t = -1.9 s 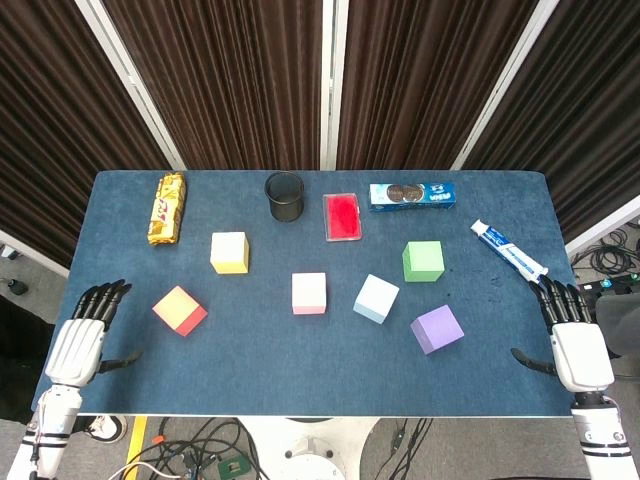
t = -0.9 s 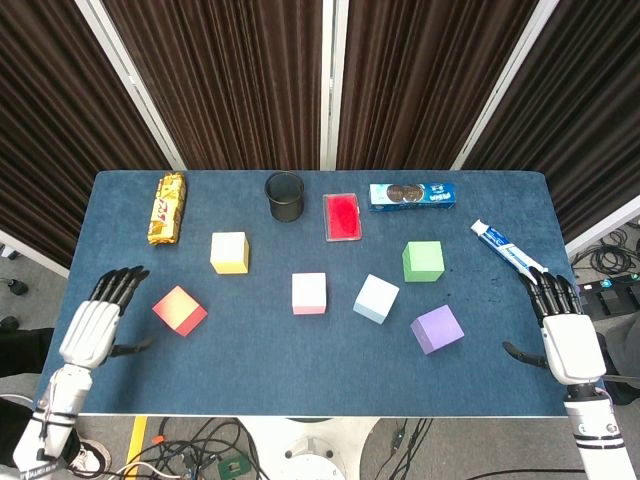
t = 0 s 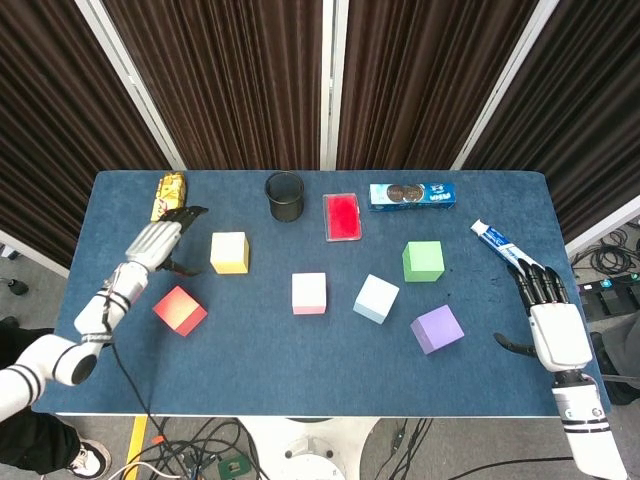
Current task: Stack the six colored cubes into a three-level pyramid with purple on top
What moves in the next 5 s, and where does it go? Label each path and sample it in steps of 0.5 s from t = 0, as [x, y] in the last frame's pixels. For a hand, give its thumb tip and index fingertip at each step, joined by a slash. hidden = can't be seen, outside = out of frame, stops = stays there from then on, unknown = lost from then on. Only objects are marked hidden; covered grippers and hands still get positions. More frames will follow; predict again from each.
yellow cube: [230, 253] [232, 253] [241, 247] [232, 251] [233, 252] [235, 258] [235, 283] [253, 293] [270, 294] [274, 293] [277, 296]
left robot hand: [199, 272]/[208, 209] [214, 263]/[220, 207] [227, 252]/[237, 215] [212, 271]/[217, 215] [234, 273]/[237, 215] [233, 275]/[234, 216] [230, 300]/[234, 237] [247, 310]/[255, 247] [265, 310]/[274, 249] [269, 309]/[280, 249] [271, 311]/[282, 251]
right robot hand: [494, 334]/[508, 265] [496, 330]/[511, 261] [502, 331]/[519, 263] [503, 330]/[519, 262] [507, 330]/[524, 262] [511, 327]/[529, 258] [513, 317]/[533, 247] [516, 312]/[538, 241] [519, 313]/[543, 242] stops

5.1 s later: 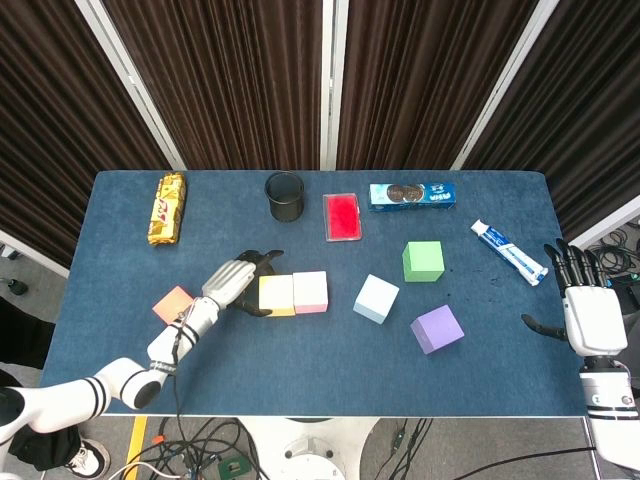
left robot hand: [272, 311]/[283, 252] [272, 310]/[283, 251] [272, 309]/[283, 250] [272, 307]/[284, 253] [273, 308]/[286, 256] [271, 310]/[285, 257] [238, 299]/[248, 240] [147, 280]/[141, 215] [121, 284]/[109, 222] [109, 287]/[94, 226] [111, 288]/[96, 228]
right robot hand: [522, 315]/[545, 245] [521, 316]/[544, 246] [522, 316]/[545, 246] [522, 317]/[545, 247] [521, 318]/[544, 248] [519, 317]/[541, 246] [497, 309]/[504, 240] [441, 300]/[412, 241] [412, 302]/[374, 259] [398, 307]/[351, 268] [399, 309]/[350, 270]

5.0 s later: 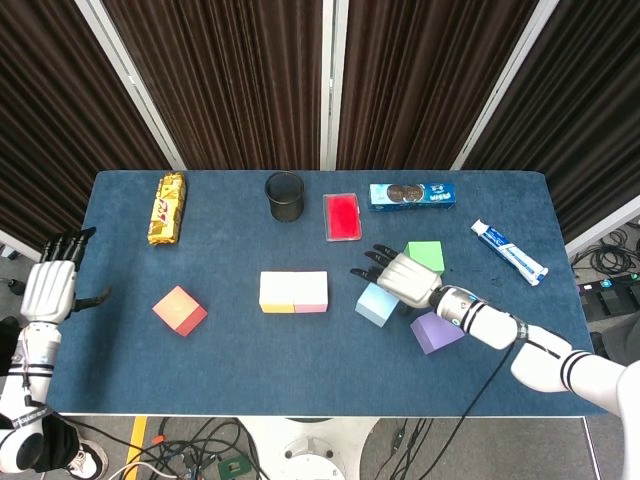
light blue cube: [378, 302] [378, 302] [382, 298] [376, 294] [362, 292] [349, 291] [345, 288] stops
left robot hand: [111, 288]/[96, 228] [110, 288]/[94, 227] [110, 291]/[95, 230] [109, 292]/[93, 230] [108, 295]/[92, 233] [106, 302]/[91, 239] [106, 307]/[92, 245] [105, 310]/[93, 247] stops
right robot hand: [399, 309]/[351, 270] [397, 313]/[346, 274] [400, 310]/[350, 265] [388, 307]/[351, 253] [369, 306]/[341, 248] [353, 307]/[329, 247] [347, 304]/[326, 244] [346, 302]/[328, 241] stops

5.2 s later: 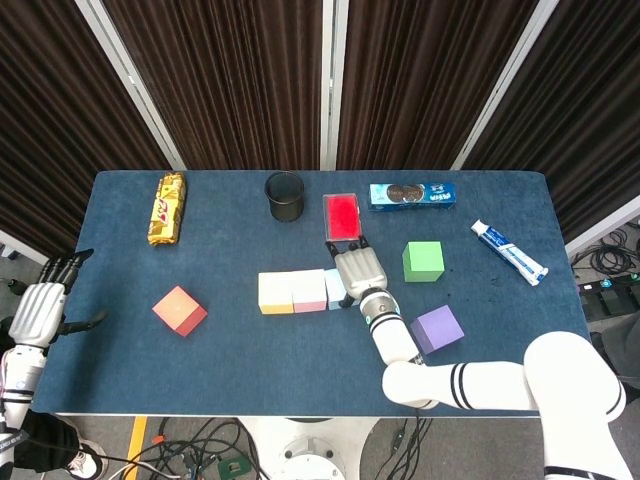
red-orange cube: [180, 311] [180, 311] [180, 311] [180, 311] [180, 311] [180, 311] [180, 311] [180, 311] [180, 311] [178, 310] [184, 291]
left robot hand: [106, 313]/[94, 249] [107, 313]/[96, 250] [106, 313]/[95, 249] [106, 313]/[95, 249] [105, 312]/[93, 248] [109, 313]/[98, 250] [124, 319]/[114, 254] [162, 330]/[149, 264] [181, 331]/[161, 270] [185, 326]/[161, 267] [189, 307]/[171, 244]
right robot hand: [340, 304]/[326, 243] [350, 311]/[331, 249] [373, 298]/[356, 234] [371, 295]/[360, 237] [364, 291]/[352, 234] [365, 288]/[351, 230] [378, 272]/[369, 211] [411, 268]/[402, 205] [425, 272]/[418, 210] [430, 272]/[424, 211] [438, 268]/[434, 206]

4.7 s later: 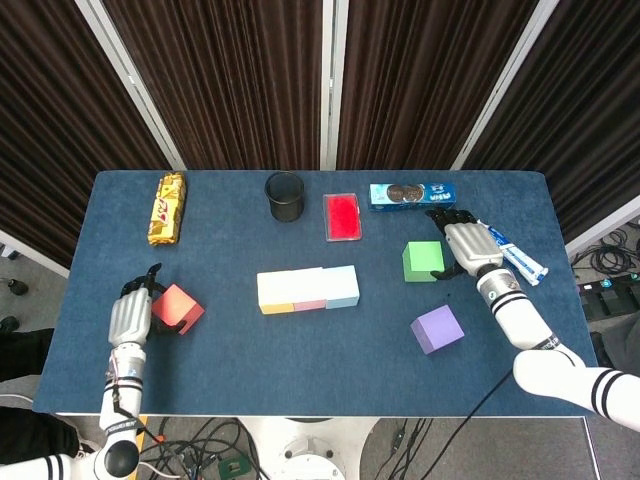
red-orange cube: [177, 309] [188, 279] [254, 276] [270, 275] [277, 279] [281, 280] [284, 281] stops
left robot hand: [186, 322]/[161, 264] [191, 297]/[178, 230] [252, 294]/[263, 225] [270, 293]/[284, 227] [276, 297]/[293, 232] [280, 298]/[298, 234] [283, 298]/[303, 235] [284, 297]/[306, 234] stops
right robot hand: [431, 273]/[426, 212] [442, 265]/[439, 202] [464, 254]/[467, 188] [470, 254]/[475, 189] [473, 257]/[479, 192] [472, 257]/[477, 193] [472, 257]/[478, 193] [474, 258]/[480, 195] [475, 260]/[482, 197] stops

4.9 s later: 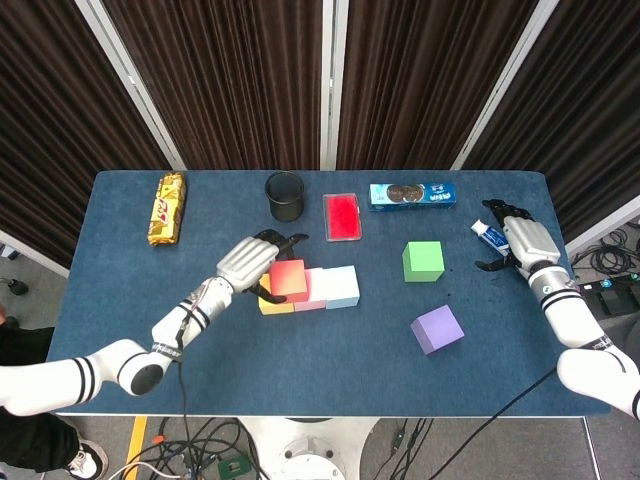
green cube: [423, 261] [423, 261] [423, 261] [423, 261] [423, 261] [423, 261] [396, 239] [340, 267] [328, 276] stops
left robot hand: [286, 298]/[308, 236] [287, 299]/[309, 237] [284, 300]/[308, 243] [247, 298]/[269, 237] [156, 289]/[153, 223] [112, 291]/[90, 226] [90, 295]/[56, 233] [80, 297]/[40, 237] [79, 299]/[43, 239] [81, 301]/[46, 239] [83, 301]/[51, 239]
right robot hand: [476, 263]/[482, 201] [475, 264]/[482, 204] [475, 264]/[482, 203] [466, 267]/[470, 204] [441, 281]/[431, 220] [419, 275]/[405, 221] [394, 255]/[377, 190] [340, 283]/[312, 223] [326, 291]/[298, 233] stops

